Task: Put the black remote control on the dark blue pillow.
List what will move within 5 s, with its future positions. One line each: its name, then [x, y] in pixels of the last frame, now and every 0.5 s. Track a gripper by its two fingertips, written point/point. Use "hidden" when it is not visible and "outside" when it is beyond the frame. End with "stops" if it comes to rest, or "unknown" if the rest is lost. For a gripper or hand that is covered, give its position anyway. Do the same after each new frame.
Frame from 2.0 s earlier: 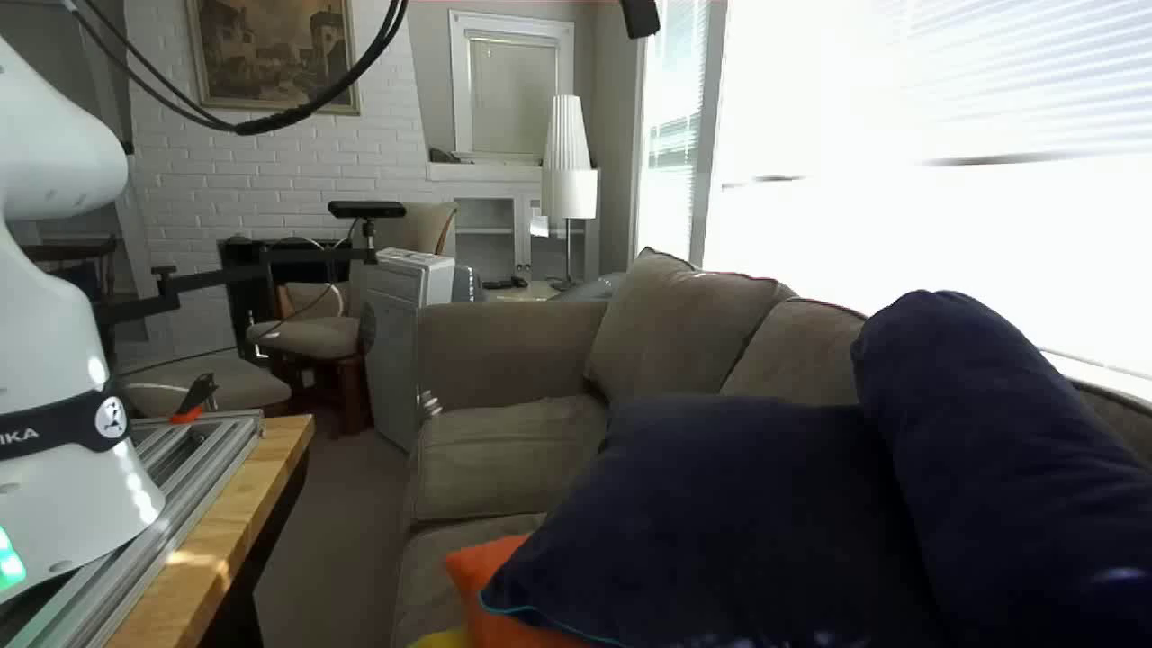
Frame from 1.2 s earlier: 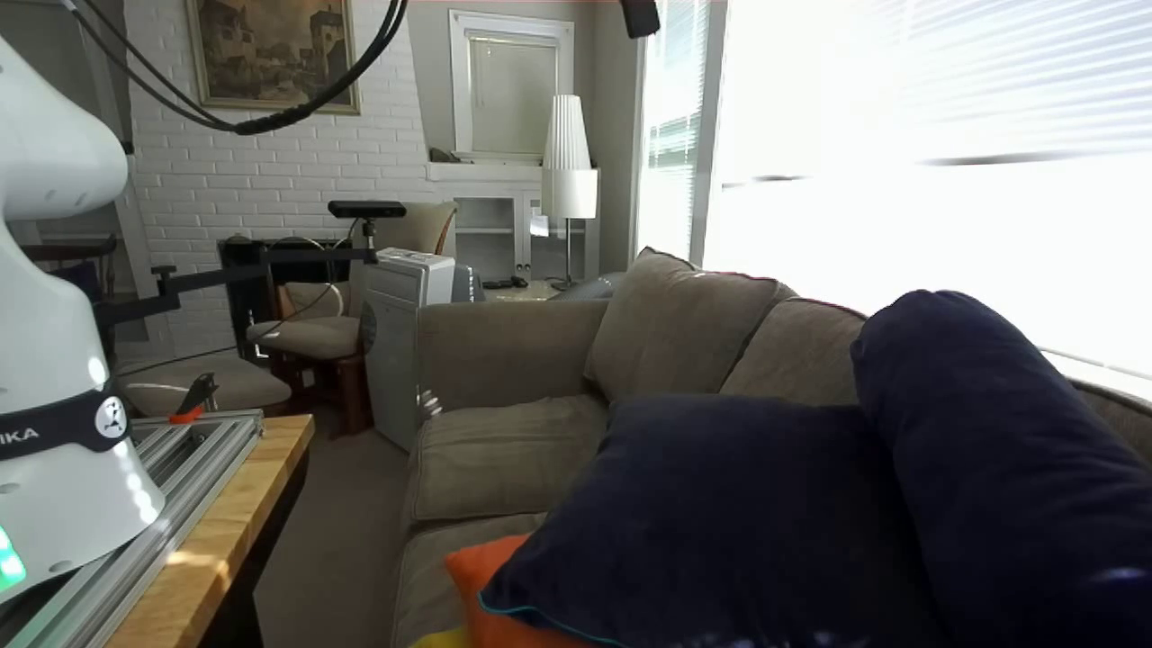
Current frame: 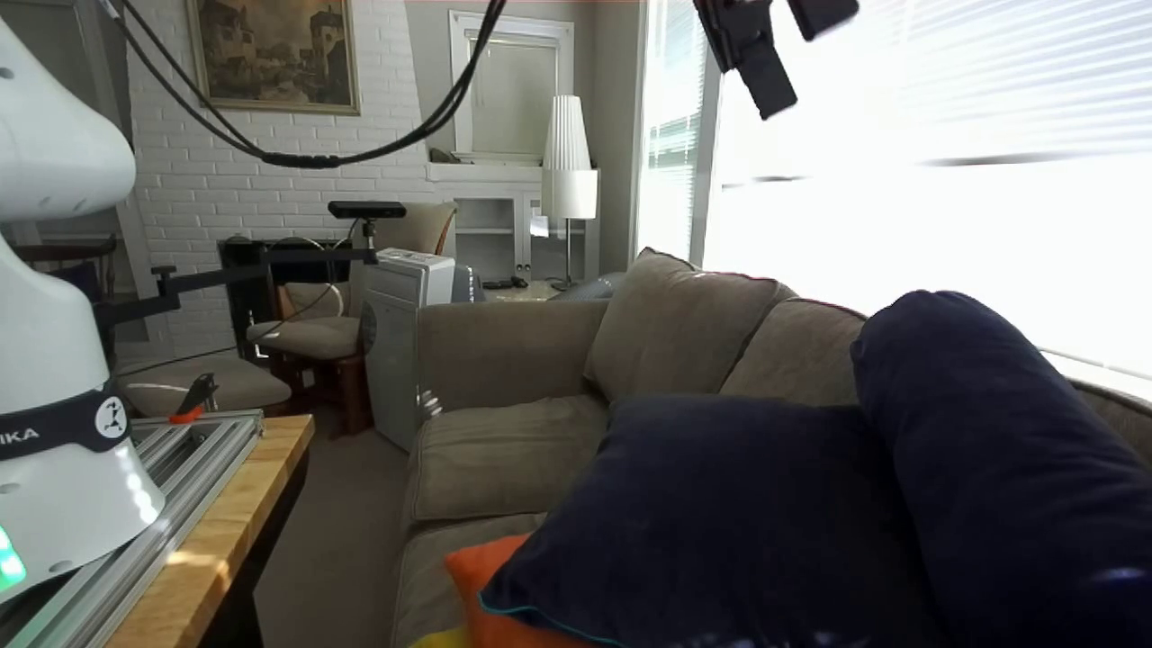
gripper: [838, 22]/[787, 105] [799, 267]/[821, 280] [792, 539]/[910, 495] [737, 605]/[857, 576] outside outside [682, 630]/[809, 642] outside outside stops

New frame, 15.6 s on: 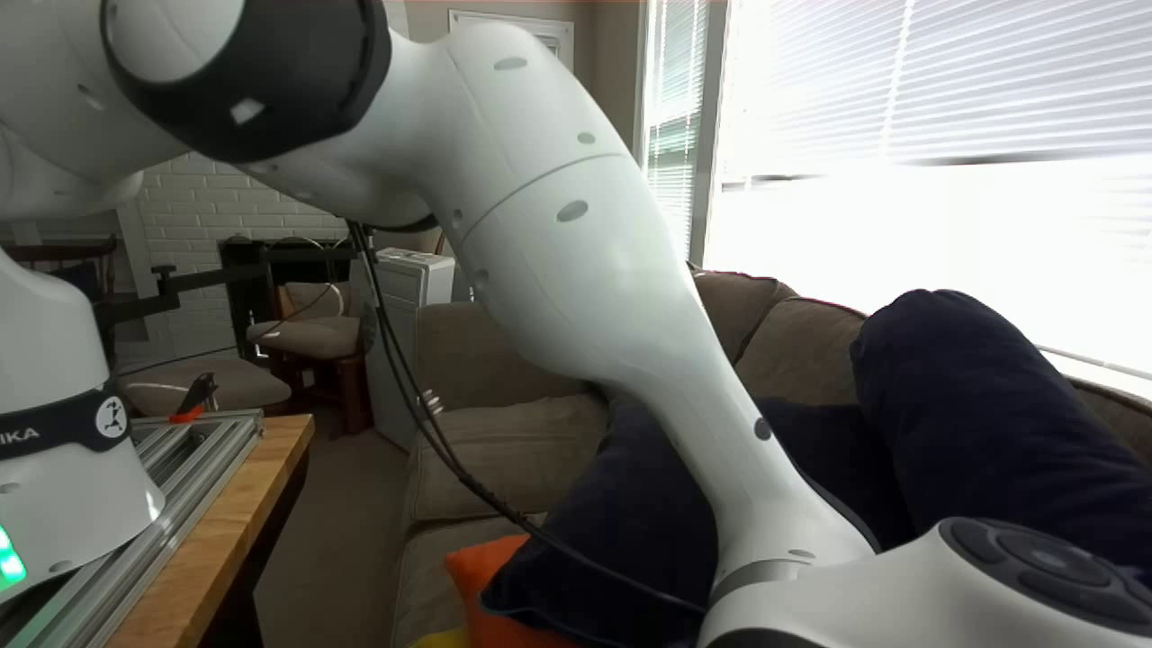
black remote control: hidden hidden hidden [868, 574] [833, 504] [785, 418] [775, 422] [777, 445] stops
gripper: outside outside outside outside [846, 513]/[826, 464] [805, 443]/[788, 408] [808, 426]/[791, 396] [830, 439]/[803, 393] [900, 385]/[863, 339] [916, 277]/[859, 248] [884, 218]/[800, 206]

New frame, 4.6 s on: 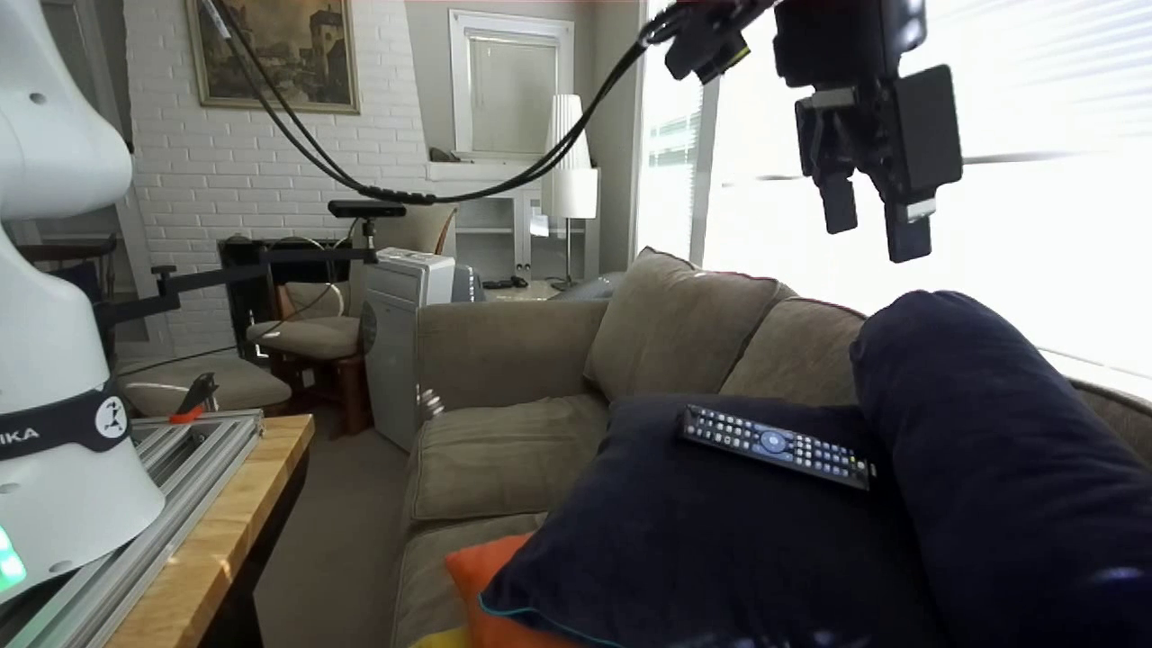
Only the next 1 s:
gripper: [909, 260]/[846, 235] [871, 217]/[786, 207] [788, 256]/[712, 243]

